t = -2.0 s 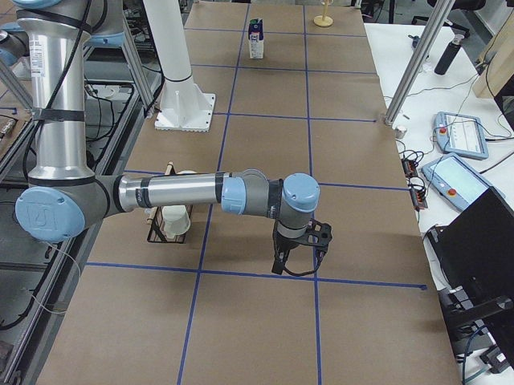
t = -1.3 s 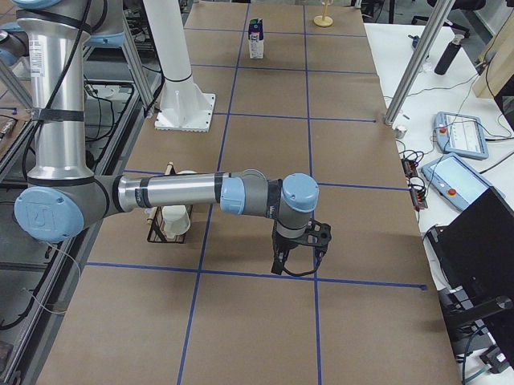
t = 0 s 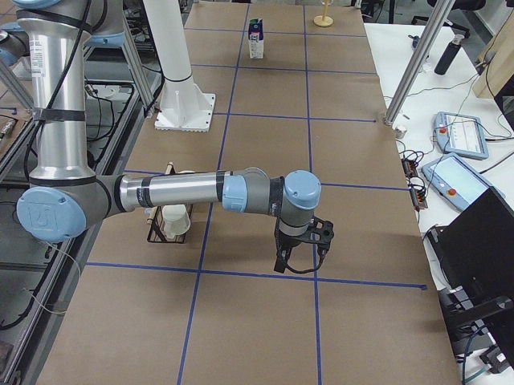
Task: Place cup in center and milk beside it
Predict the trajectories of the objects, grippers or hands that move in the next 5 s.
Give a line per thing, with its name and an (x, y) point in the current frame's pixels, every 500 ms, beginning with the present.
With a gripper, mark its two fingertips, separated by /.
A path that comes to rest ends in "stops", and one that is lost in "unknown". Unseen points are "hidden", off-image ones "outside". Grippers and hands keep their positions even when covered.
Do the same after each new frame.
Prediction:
white mug with dark interior: hidden (251, 185) (251, 185) (251, 185) (251, 185) (251, 185) (251, 185) (252, 184) (253, 180) (262, 159) (291, 123)
robot's right gripper: (287, 241)/(280, 268) (288, 239)/(281, 266) (306, 203)/(306, 228) (297, 171)/(303, 193) (272, 166)/(275, 188) (258, 176)/(259, 196) (249, 184)/(250, 204) (247, 182)/(248, 202) (249, 178)/(249, 189) (258, 168)/(258, 169) (287, 131)/(287, 132)

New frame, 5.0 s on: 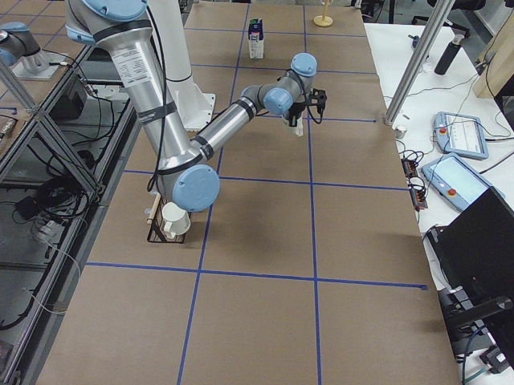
white mug with dark interior: (293, 120) (301, 111) (307, 107) (308, 111) (309, 115) (309, 115) (309, 115) (309, 115) hidden hidden hidden
robot's left gripper: outside outside outside outside outside outside outside/(286, 4) (264, 9)/(265, 15) (256, 13)/(257, 21) (255, 17)/(255, 25) (256, 20)/(256, 29)
robot's right gripper: (289, 128)/(289, 129) (301, 108)/(301, 109) (307, 110)/(307, 111) (307, 115)/(307, 116) (308, 106)/(309, 115) (321, 97)/(321, 112) (323, 118)/(322, 135) (320, 133)/(320, 151) (319, 136)/(318, 154) stops

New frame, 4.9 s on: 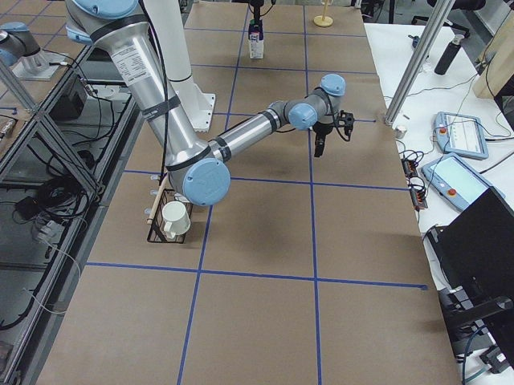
blue and white milk carton: (256, 38) (256, 38) (257, 38) (261, 38) (266, 39) (287, 55) (308, 71) (307, 85) (306, 91) stops
robot's left gripper: (256, 19)/(256, 28) (255, 22)/(255, 31) (255, 26)/(255, 30) (257, 23)/(257, 26) (265, 25)/(266, 29) (287, 36)/(288, 40) (308, 52)/(309, 57) (309, 69)/(309, 74) (305, 78)/(305, 83) (307, 81)/(306, 86) (310, 73)/(310, 82)

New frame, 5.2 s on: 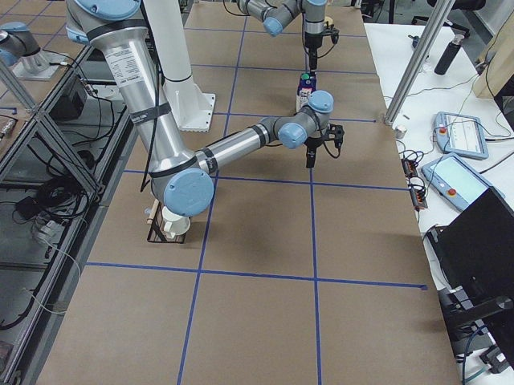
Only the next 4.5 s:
robot's left gripper: (311, 66)/(312, 75) (315, 29)/(315, 37) (310, 3)/(307, 12) outside/(296, 0) outside outside stops
robot's right gripper: (310, 149)/(309, 167) (315, 161)/(314, 180) (326, 183)/(327, 203) (312, 218)/(314, 245) (293, 250)/(291, 278) (285, 256)/(282, 284) stops

